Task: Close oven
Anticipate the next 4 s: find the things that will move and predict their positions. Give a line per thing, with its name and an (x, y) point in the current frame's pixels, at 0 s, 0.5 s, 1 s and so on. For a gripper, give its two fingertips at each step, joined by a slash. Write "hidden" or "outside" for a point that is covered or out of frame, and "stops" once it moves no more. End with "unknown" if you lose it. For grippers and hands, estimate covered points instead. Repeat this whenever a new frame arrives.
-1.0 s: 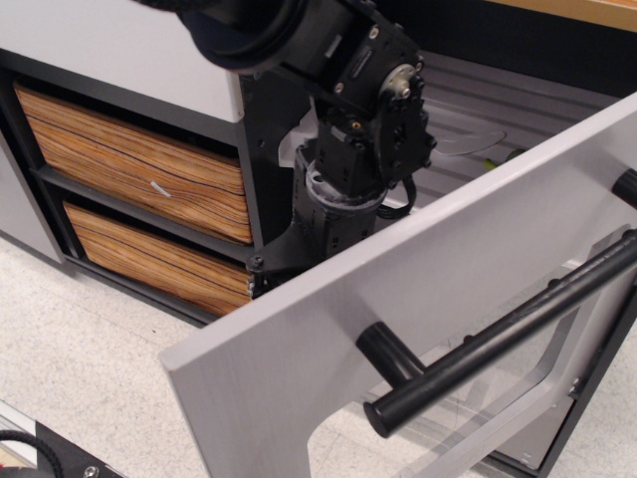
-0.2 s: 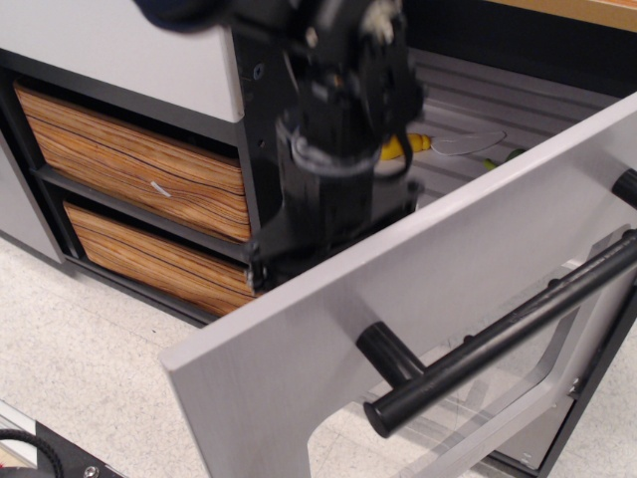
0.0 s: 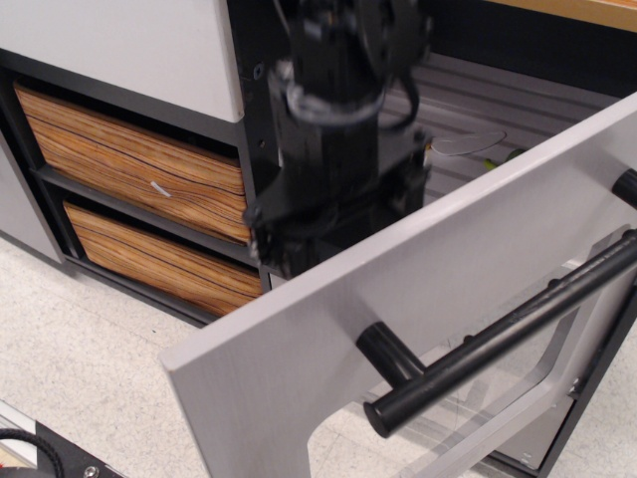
grey oven door with window and black handle: (438, 331) (438, 331) (438, 331) (430, 324) (415, 280) (399, 198) (424, 176) stops
black robot gripper: (317, 330)/(403, 271) (385, 232)/(486, 165) (491, 222)/(587, 142) (491, 263)/(582, 187) (461, 268)/(546, 200) (399, 245)/(477, 188) (388, 317)/(459, 270) (406, 301)/(471, 255) (403, 280)/(461, 231)

